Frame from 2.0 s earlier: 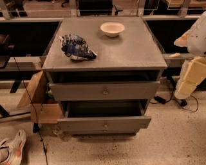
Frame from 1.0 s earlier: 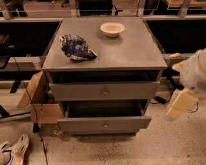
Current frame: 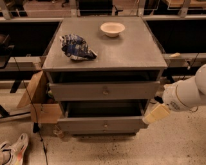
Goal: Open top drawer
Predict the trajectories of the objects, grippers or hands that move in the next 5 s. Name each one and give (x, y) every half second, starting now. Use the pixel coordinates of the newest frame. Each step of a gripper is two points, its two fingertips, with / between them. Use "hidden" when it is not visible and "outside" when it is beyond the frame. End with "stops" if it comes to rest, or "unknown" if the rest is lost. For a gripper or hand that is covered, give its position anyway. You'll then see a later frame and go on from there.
white robot gripper with yellow fingers: (164, 86)/(145, 121) (160, 86)/(142, 122) (142, 84)/(130, 120) (124, 81)/(117, 117) (118, 78)/(110, 111) (116, 76)/(108, 106) (118, 77)/(110, 103) (120, 79)/(112, 99) (119, 83)/(114, 95) (118, 85)/(116, 93) (118, 85)/(116, 93)

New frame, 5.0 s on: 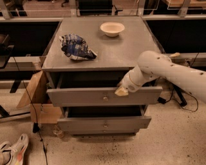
gray drawer with metal knob: (105, 88) (105, 89) (105, 90) (105, 90) (105, 90) (105, 92) (105, 94) stops
white robot gripper with yellow fingers: (118, 85)/(116, 93) (117, 88)/(115, 100) (116, 88)/(116, 114) (115, 87)/(116, 121) (114, 89)/(112, 115) (114, 94)/(113, 107) (114, 99)/(113, 106) (114, 101)/(115, 109) (117, 101)/(117, 115) (119, 99)/(121, 122) (120, 96)/(122, 126)

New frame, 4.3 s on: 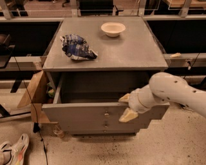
gray drawer with metal knob: (105, 96) (105, 96) (105, 96) (105, 96) (105, 98) (106, 100) (106, 102) (106, 103) (107, 105) (106, 106) (106, 107)
white robot gripper with yellow fingers: (119, 101)/(120, 121) (120, 97)/(122, 125) (121, 94)/(124, 129) (122, 95)/(125, 131) (124, 102)/(125, 126) (126, 107)/(126, 120) (126, 109)/(126, 121) (127, 113)/(127, 123) (129, 117)/(130, 126) (131, 114)/(134, 142) (132, 111)/(139, 159)

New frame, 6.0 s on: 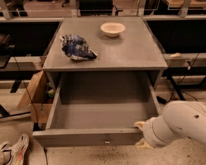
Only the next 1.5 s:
gray drawer with metal knob: (106, 110) (106, 112) (106, 114) (107, 114)
white robot gripper with yellow fingers: (135, 124)/(136, 145) (135, 128)/(136, 144) (135, 131)/(137, 145) (136, 132)/(137, 146)

